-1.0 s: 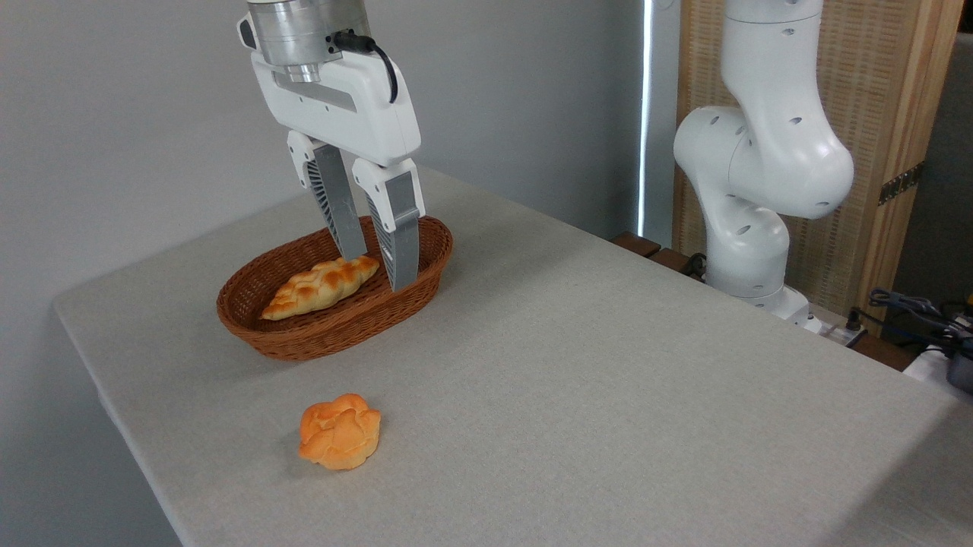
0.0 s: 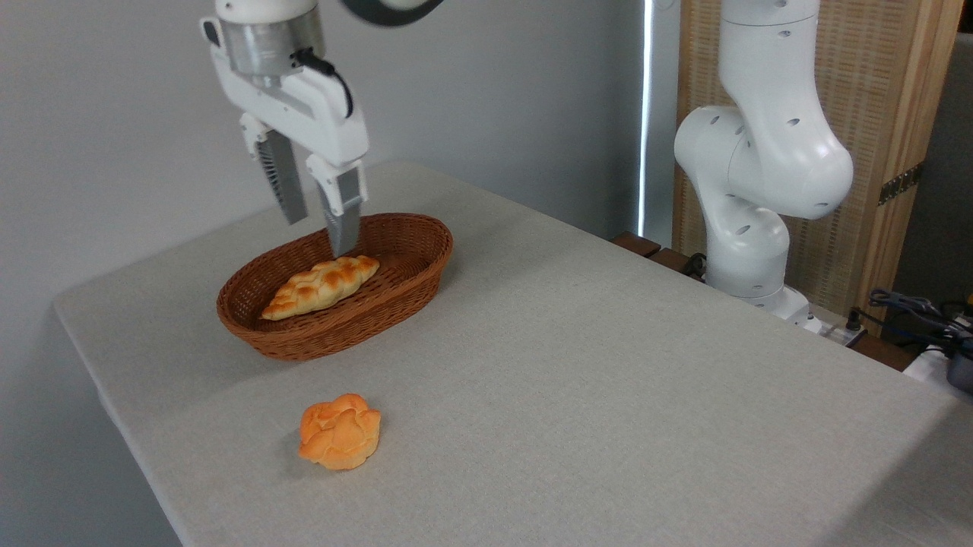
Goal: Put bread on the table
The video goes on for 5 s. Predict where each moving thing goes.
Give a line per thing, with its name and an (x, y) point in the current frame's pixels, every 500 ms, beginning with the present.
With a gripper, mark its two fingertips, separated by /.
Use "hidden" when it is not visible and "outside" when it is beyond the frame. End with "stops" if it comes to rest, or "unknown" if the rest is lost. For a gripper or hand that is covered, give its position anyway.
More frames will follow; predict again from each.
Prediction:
long golden braided bread: (321, 287) (321, 287) (319, 286) (316, 283) (319, 287) (315, 293) (366, 313) (417, 332) (468, 351) (477, 358) (479, 363)
robot gripper: (296, 220)/(344, 254) (307, 240)/(344, 267) (321, 270)/(350, 296) (319, 269)/(350, 295) (322, 270)/(341, 286) (315, 273)/(333, 286) (368, 294)/(386, 306) (422, 315)/(438, 327) (476, 336)/(491, 348) (466, 332)/(482, 346) (403, 296)/(431, 319)

